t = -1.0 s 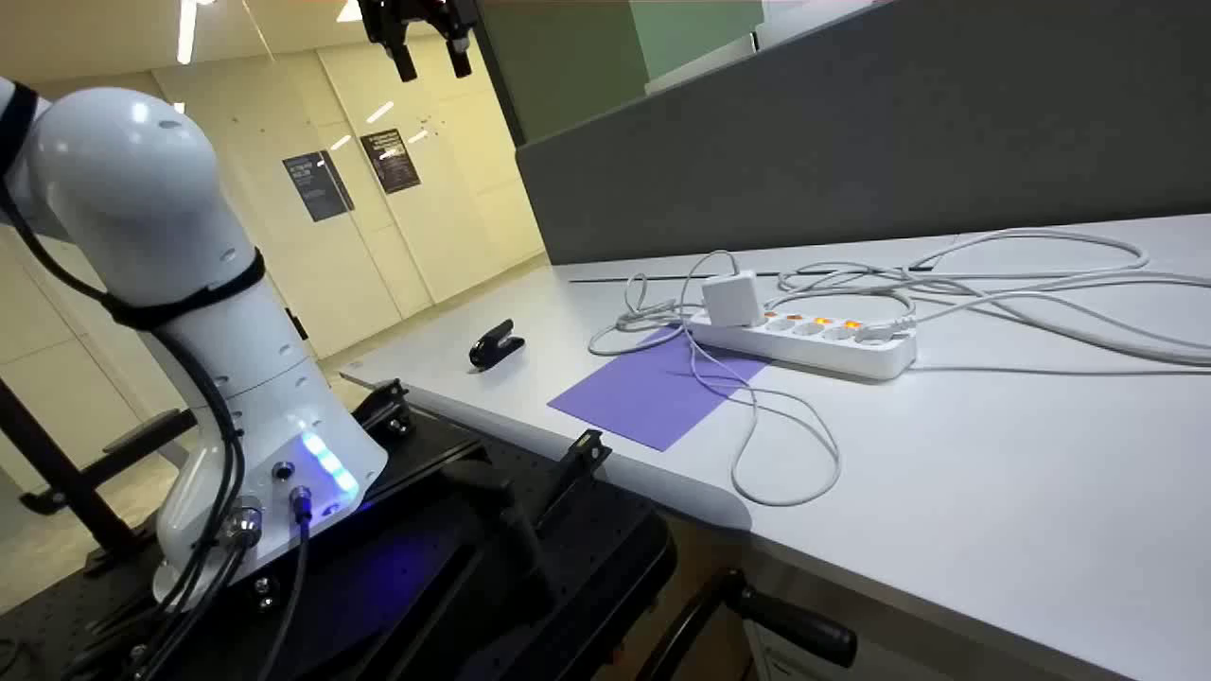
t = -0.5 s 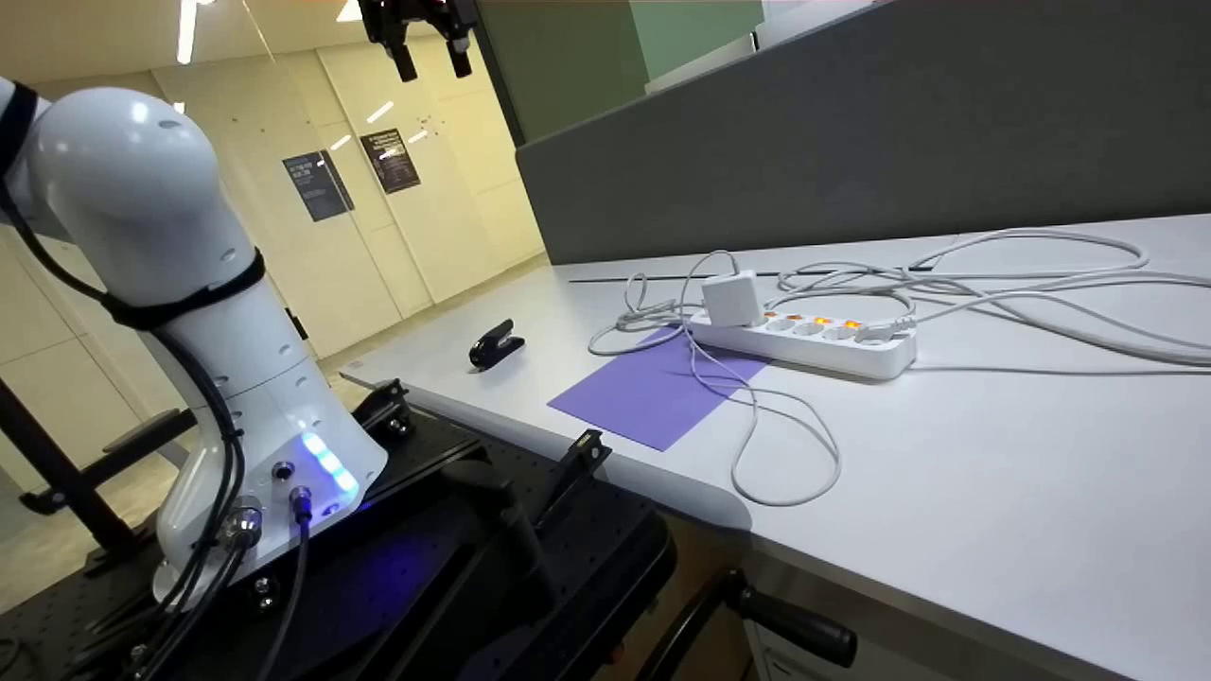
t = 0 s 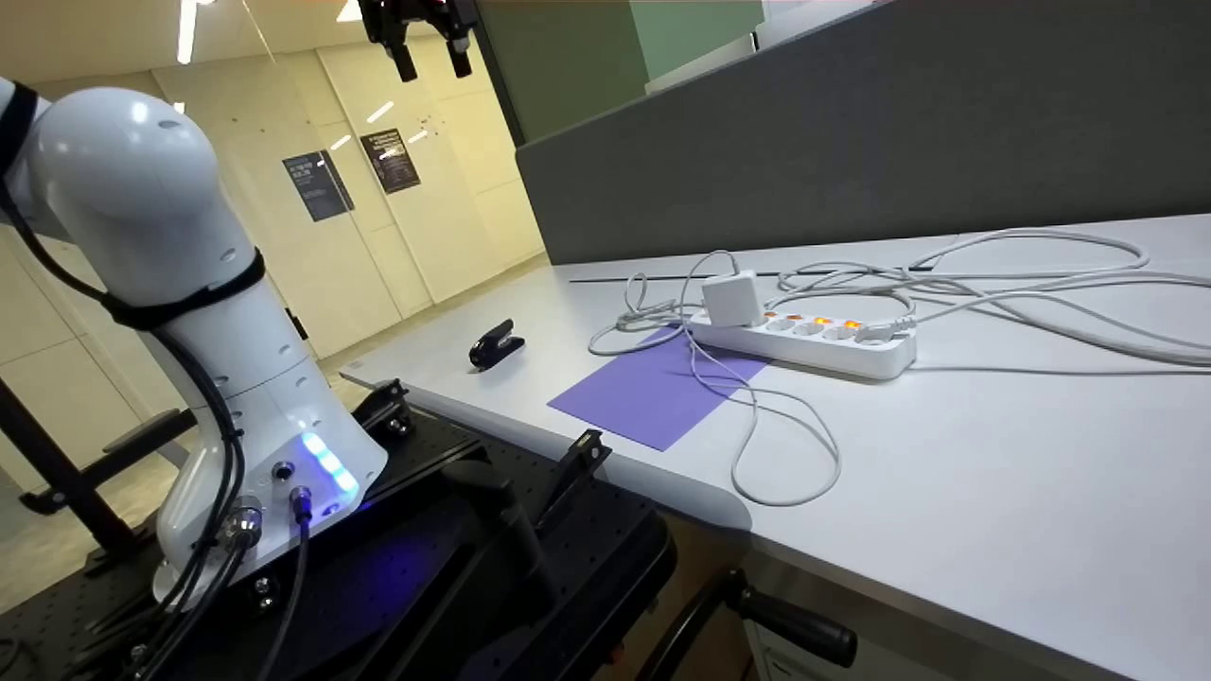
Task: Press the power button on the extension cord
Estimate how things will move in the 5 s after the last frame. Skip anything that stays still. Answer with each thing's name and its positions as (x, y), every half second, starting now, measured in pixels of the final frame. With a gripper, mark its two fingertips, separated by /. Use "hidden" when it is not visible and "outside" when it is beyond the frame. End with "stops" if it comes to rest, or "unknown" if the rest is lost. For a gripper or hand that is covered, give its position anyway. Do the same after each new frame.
black two-finger gripper: (411, 79)/(462, 76) (475, 84)/(525, 84) (532, 93)/(581, 91) (587, 103)/(635, 98) (653, 133)/(694, 129) (724, 174)/(756, 171) (761, 205)/(784, 203) (768, 228)/(782, 226) (774, 259)/(784, 257) (792, 285)/(800, 284) (798, 302)/(806, 302)

